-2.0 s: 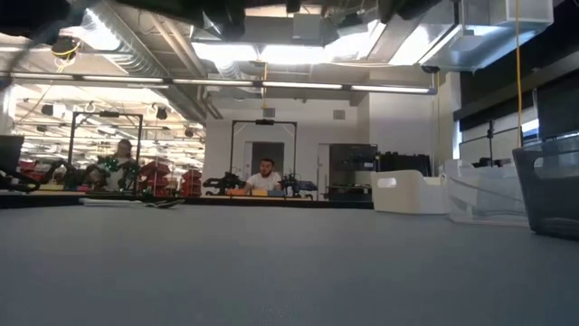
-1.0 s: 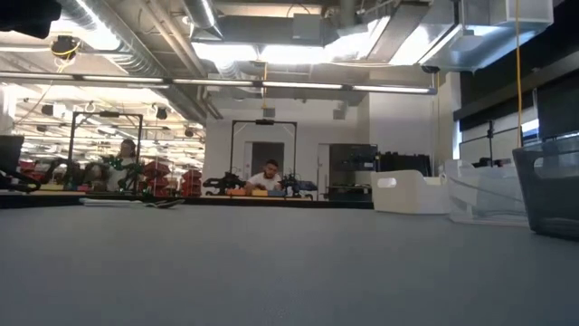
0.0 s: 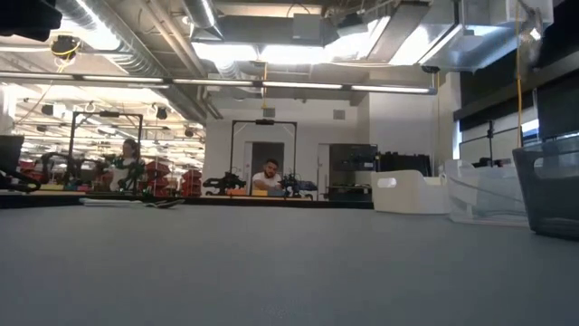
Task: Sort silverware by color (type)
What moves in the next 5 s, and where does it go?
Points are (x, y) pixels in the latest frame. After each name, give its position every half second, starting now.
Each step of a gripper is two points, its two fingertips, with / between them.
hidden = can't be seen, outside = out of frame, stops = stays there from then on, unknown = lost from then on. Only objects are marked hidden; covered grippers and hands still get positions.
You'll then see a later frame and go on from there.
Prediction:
gray-handled metal utensil: (527, 38) (525, 3) hidden hidden hidden hidden hidden hidden hidden hidden hidden
robot's left gripper: (53, 18)/(15, 7) (53, 18)/(16, 7) (59, 20)/(24, 10) (67, 28)/(31, 14) outside outside outside outside outside outside outside

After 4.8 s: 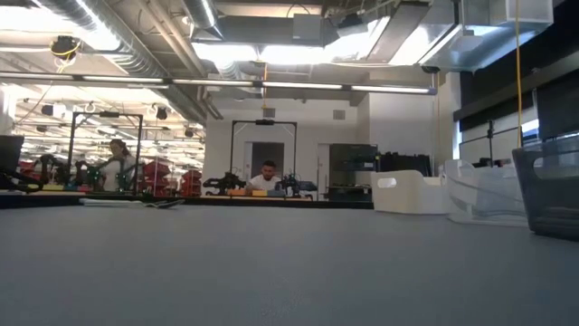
gray-handled metal utensil: hidden hidden hidden hidden hidden hidden hidden hidden hidden (541, 42) (553, 39)
robot's right gripper: outside outside outside outside outside outside outside outside (468, 48)/(468, 49) (488, 26)/(488, 26) outside

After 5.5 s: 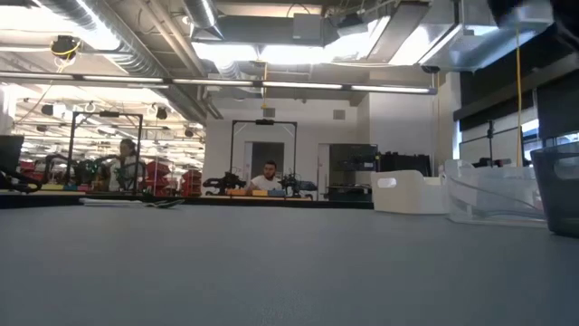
utensil with white and teal handle: (134, 204) (134, 204) (134, 204) (134, 204) (134, 204) (134, 204) (134, 204) (134, 204) (128, 205) (157, 134) (168, 74)
robot's left gripper: outside (140, 20)/(129, 18) (140, 95)/(139, 98) (145, 114)/(146, 119) (133, 135)/(130, 136) (148, 138)/(150, 142) (128, 180)/(129, 183) (134, 205)/(133, 208) (135, 208)/(134, 208) (184, 137)/(184, 137) (183, 44)/(182, 43)
robot's right gripper: outside outside/(376, 15) (313, 67)/(323, 81) (294, 32)/(304, 43) (284, 55)/(289, 56) (286, 98)/(290, 100) (284, 126)/(285, 125) (280, 133)/(281, 131) (279, 132)/(281, 131) (268, 101)/(276, 111) (230, 7)/(237, 38)

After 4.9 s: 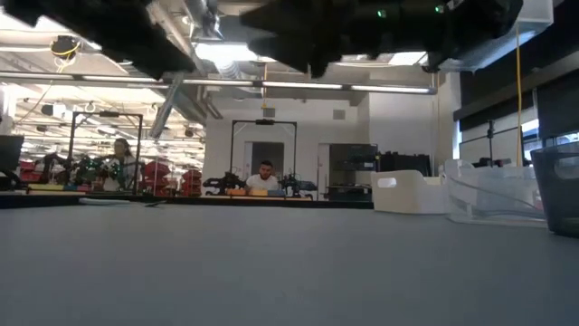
utensil with white and teal handle: (178, 81) (156, 80) (153, 81) (243, 61) (374, 37) (512, 30) hidden hidden hidden hidden hidden
robot's left gripper: (192, 66)/(191, 65) (168, 47)/(166, 46) (170, 46)/(167, 44) (168, 44)/(152, 32) (162, 46)/(142, 33) (162, 46)/(142, 32) (162, 46)/(142, 32) (162, 46)/(142, 32) (197, 43)/(188, 33) (208, 102)/(211, 101) (161, 134)/(166, 139)
robot's right gripper: (245, 26)/(252, 53) outside/(178, 28) (149, 19)/(154, 24) (174, 13)/(175, 14) outside (501, 33)/(501, 33) outside outside (478, 23)/(476, 40) (359, 40)/(361, 50) (303, 53)/(305, 64)

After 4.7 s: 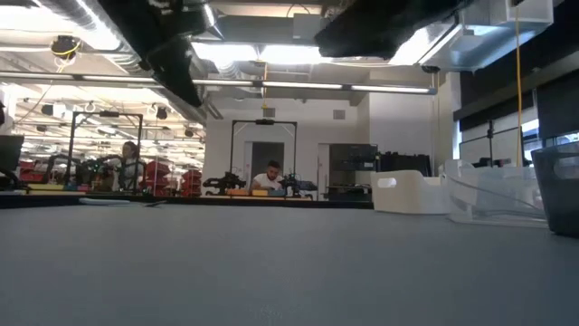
utensil with light blue handle: (122, 202) (122, 202) (122, 202) (122, 201) (136, 178) (189, 101) (190, 77) (192, 53) (193, 43) (193, 42) (199, 50)
robot's left gripper: (193, 101)/(198, 105) (143, 157)/(148, 163) (121, 191)/(122, 199) (122, 204)/(123, 206) (140, 185)/(140, 185) (197, 83)/(196, 82) (185, 35)/(182, 32) (203, 27)/(200, 23) (202, 25)/(199, 21) (202, 23)/(199, 19) (204, 27)/(194, 15)
robot's right gripper: (321, 42)/(324, 53) (301, 70)/(302, 78) (298, 90)/(300, 96) (298, 90)/(300, 96) (310, 80)/(309, 88) (337, 21)/(332, 36) outside/(293, 15) outside outside outside outside

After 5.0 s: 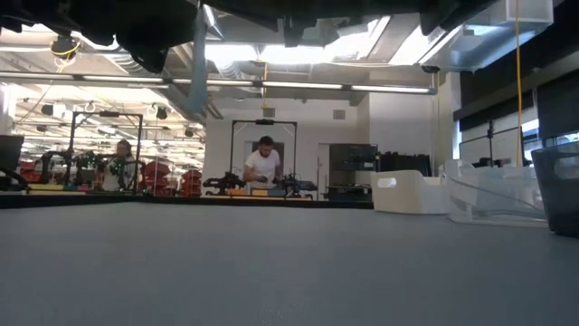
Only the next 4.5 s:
utensil with light blue handle: (199, 50) (284, 65) (353, 111) hidden hidden hidden hidden hidden hidden hidden
robot's left gripper: (204, 27)/(194, 15) (189, 47)/(174, 34) (185, 73)/(170, 65) (189, 75)/(176, 68) (205, 85)/(197, 79) (234, 76)/(231, 71) (206, 94)/(205, 93) (182, 90)/(182, 90) (170, 97)/(170, 96) (166, 83)/(165, 83)
robot's right gripper: outside (273, 20)/(273, 20) (337, 95)/(337, 95) (391, 153)/(391, 153) (409, 170)/(411, 166) (360, 94)/(360, 97) (396, 98)/(396, 98) (433, 82)/(433, 82) (453, 101)/(453, 101) (443, 101)/(443, 101)

